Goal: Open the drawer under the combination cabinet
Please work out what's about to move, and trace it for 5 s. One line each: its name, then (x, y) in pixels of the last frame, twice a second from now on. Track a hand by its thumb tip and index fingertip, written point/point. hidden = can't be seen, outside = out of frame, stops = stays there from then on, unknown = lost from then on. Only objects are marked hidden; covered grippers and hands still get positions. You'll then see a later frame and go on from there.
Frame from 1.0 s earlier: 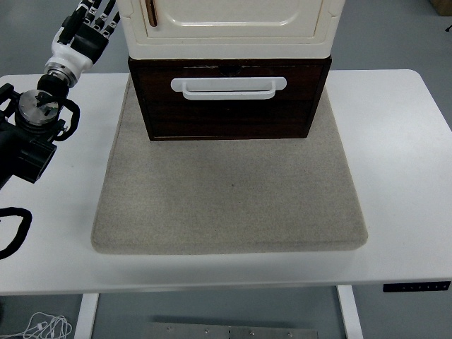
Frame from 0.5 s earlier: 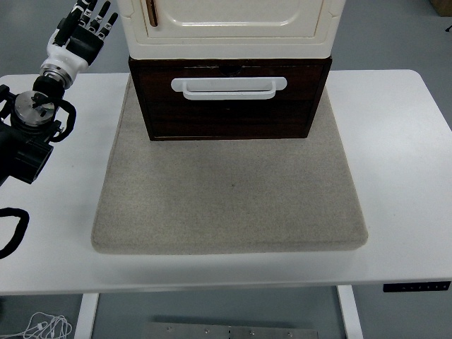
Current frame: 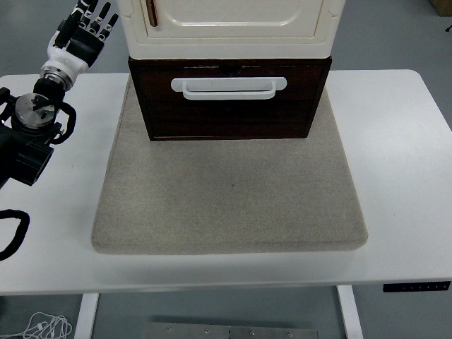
black and white robot hand: (78, 13)/(86, 0) outside outside outside outside (264, 70)/(303, 18) (230, 137)/(274, 85) (228, 135)/(263, 86) (221, 128)/(251, 80) (219, 130)/(248, 84) (217, 133)/(246, 89)

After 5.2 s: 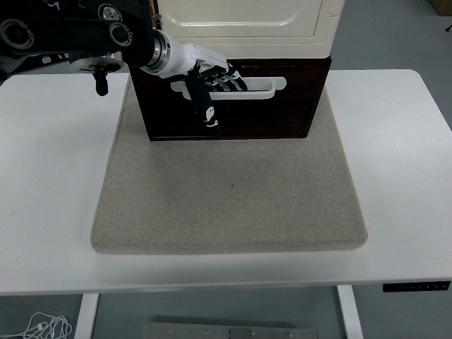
dark wooden drawer with white handle: (230, 84) (230, 86) (231, 90) (232, 92) (232, 95) (232, 99) stops
black and white robot hand: (217, 134)/(246, 90) (218, 137)/(248, 93) (222, 143)/(257, 101) (222, 147)/(260, 107) (222, 152)/(263, 114) (221, 157)/(267, 120) (224, 152)/(274, 113) (230, 139)/(283, 99) outside outside outside

